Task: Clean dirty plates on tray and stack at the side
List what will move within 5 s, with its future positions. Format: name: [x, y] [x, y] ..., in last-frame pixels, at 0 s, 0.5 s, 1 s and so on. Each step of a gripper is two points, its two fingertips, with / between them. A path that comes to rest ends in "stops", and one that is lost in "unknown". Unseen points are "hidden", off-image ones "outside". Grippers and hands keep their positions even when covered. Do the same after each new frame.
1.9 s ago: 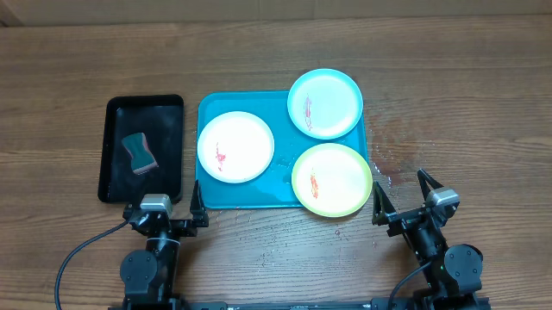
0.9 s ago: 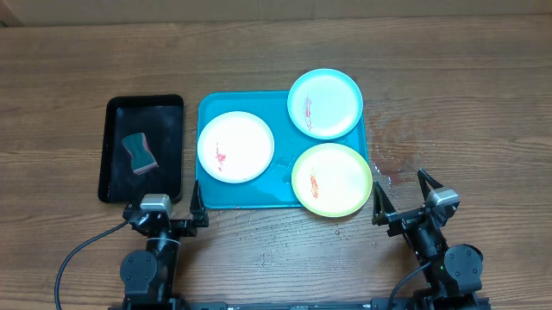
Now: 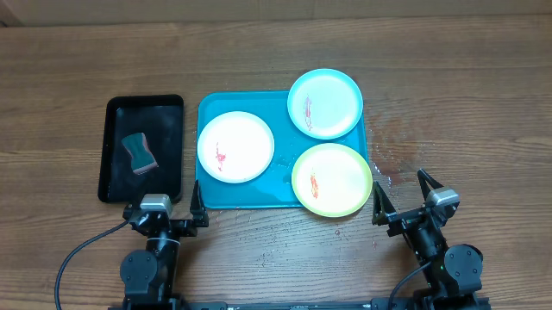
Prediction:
robot's left gripper: [152, 182]/[197, 181] [152, 182]/[197, 181] [152, 182]/[197, 181] [152, 182]/[197, 181] [152, 182]/[197, 181] [152, 182]/[197, 181] [152, 182]/[197, 181] [157, 179]/[202, 182] [142, 161]/[193, 164] [140, 133]/[191, 134] [157, 118]/[203, 116]
robot's right gripper: [376, 182]/[419, 171] [376, 182]/[419, 171] [376, 182]/[419, 171] [376, 182]/[419, 171] [376, 182]/[419, 171] [376, 182]/[419, 171] [376, 182]/[419, 171] [373, 184]/[415, 169] [386, 161]/[434, 145] [373, 134]/[418, 122] [339, 108]/[372, 102]

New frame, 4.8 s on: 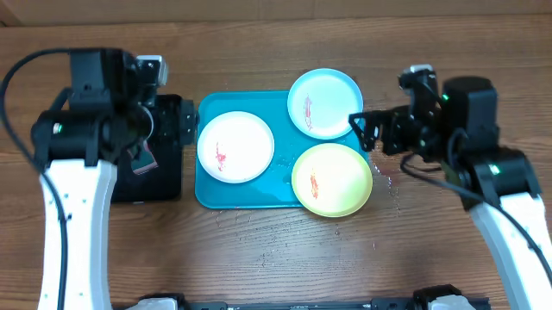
green and pink sponge: [140, 153] [140, 153] [140, 153] [140, 153] [140, 153] [140, 153] [140, 153] [140, 153] [151, 144] [192, 115] [220, 149]
robot's left gripper: [150, 118]/[198, 117] [145, 122]/[192, 116] [112, 134]/[160, 120] [119, 141]/[155, 132] [113, 143]/[145, 133] [120, 153]/[142, 145] [133, 150]/[143, 146] [134, 154]/[142, 151] [142, 142]/[142, 142] [209, 113]/[209, 113] [216, 145]/[216, 145]
robot's right gripper: [350, 120]/[389, 112] [326, 109]/[355, 110] [285, 122]/[306, 123] [269, 140]/[283, 140] [275, 141]/[276, 141] stops

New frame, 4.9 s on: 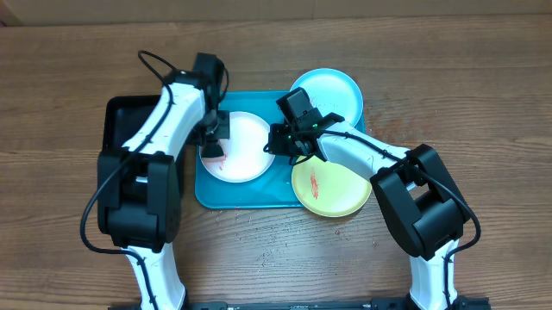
green and pink sponge: [212, 146] [250, 164] [249, 135] [230, 152] [235, 166] [216, 144] [252, 132] [207, 104] [195, 100] stops
white plate: [238, 147] [239, 151] [238, 147] [236, 153] [236, 151] [236, 143] [240, 146] [249, 153] [265, 122] [274, 96] [275, 104]
robot's left gripper: [211, 141]/[211, 141] [256, 165]/[256, 165] [244, 125]/[244, 125] [224, 156]/[225, 156] [231, 165]/[231, 165] [207, 140]/[207, 140] [252, 130]/[252, 130] [200, 95]/[200, 95] [194, 97]/[195, 97] stops
robot's right gripper: [276, 145]/[276, 145] [276, 145]/[276, 145] [276, 145]/[276, 145] [274, 146]/[274, 146] [274, 146]/[274, 146] [275, 145]/[275, 145] [279, 145]/[279, 145] [285, 153]/[285, 153] [308, 117]/[308, 117] [318, 106]/[318, 106] [314, 110]/[314, 110]

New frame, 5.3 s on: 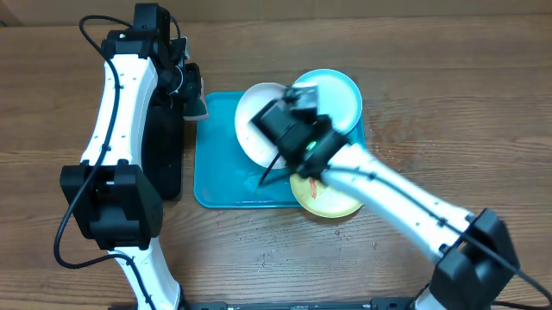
green and pink sponge: [195, 100] [196, 104] [200, 105] [206, 104] [209, 103] [208, 104] [205, 102] [202, 90] [213, 103] [229, 126] [231, 140]
white plate: [270, 126] [380, 117] [418, 130] [414, 142] stops
yellow-green plate: [330, 181] [330, 181] [330, 181] [330, 181] [330, 181] [329, 182] [310, 177] [266, 158] [255, 163] [252, 161] [249, 158]
robot's left gripper: [194, 98]/[194, 98] [196, 101]/[196, 101] [196, 103]/[196, 103] [208, 102]/[208, 102] [209, 101]/[209, 101] [209, 101]/[209, 101] [205, 99]/[205, 99] [202, 89]/[202, 89] [205, 92]/[205, 92] [236, 119]/[236, 119] [232, 137]/[232, 137]
robot's right gripper: [316, 124]/[316, 124] [434, 127]/[434, 127] [447, 162]/[447, 162] [426, 148]/[441, 162] [372, 169]/[384, 171] [370, 182]/[370, 182] [351, 176]/[351, 176] [300, 165]/[300, 165] [290, 164]/[297, 165] [290, 164]/[292, 164] [288, 163]/[288, 163]

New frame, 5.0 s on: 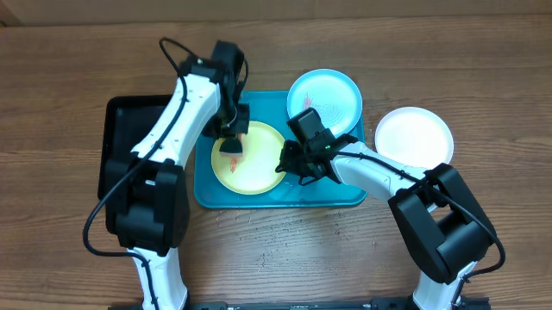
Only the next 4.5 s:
green and pink sponge: [231, 140] [235, 158] [254, 151] [257, 165] [257, 168] [236, 143] [236, 166] [244, 142] [228, 124] [215, 115]
yellow-green plate: [249, 158] [250, 161] [252, 153] [248, 159] [247, 161] [248, 158] [247, 163] [249, 157] [259, 153] [276, 144]
robot's left gripper: [232, 137]/[232, 137] [236, 157]/[236, 157] [252, 147]/[253, 147] [227, 161]/[227, 161] [263, 166]/[263, 166] [225, 138]/[225, 138] [234, 170]/[234, 170] [247, 131]/[247, 131] [220, 108]/[220, 108] [213, 111]/[213, 111]
robot's right gripper: [288, 163]/[288, 163] [288, 163]/[288, 163] [289, 162]/[289, 162] [284, 166]/[284, 166] [286, 164]/[286, 164] [287, 162]/[287, 163] [285, 166]/[285, 166] [288, 163]/[288, 163] [297, 166]/[297, 166] [317, 147]/[317, 147]

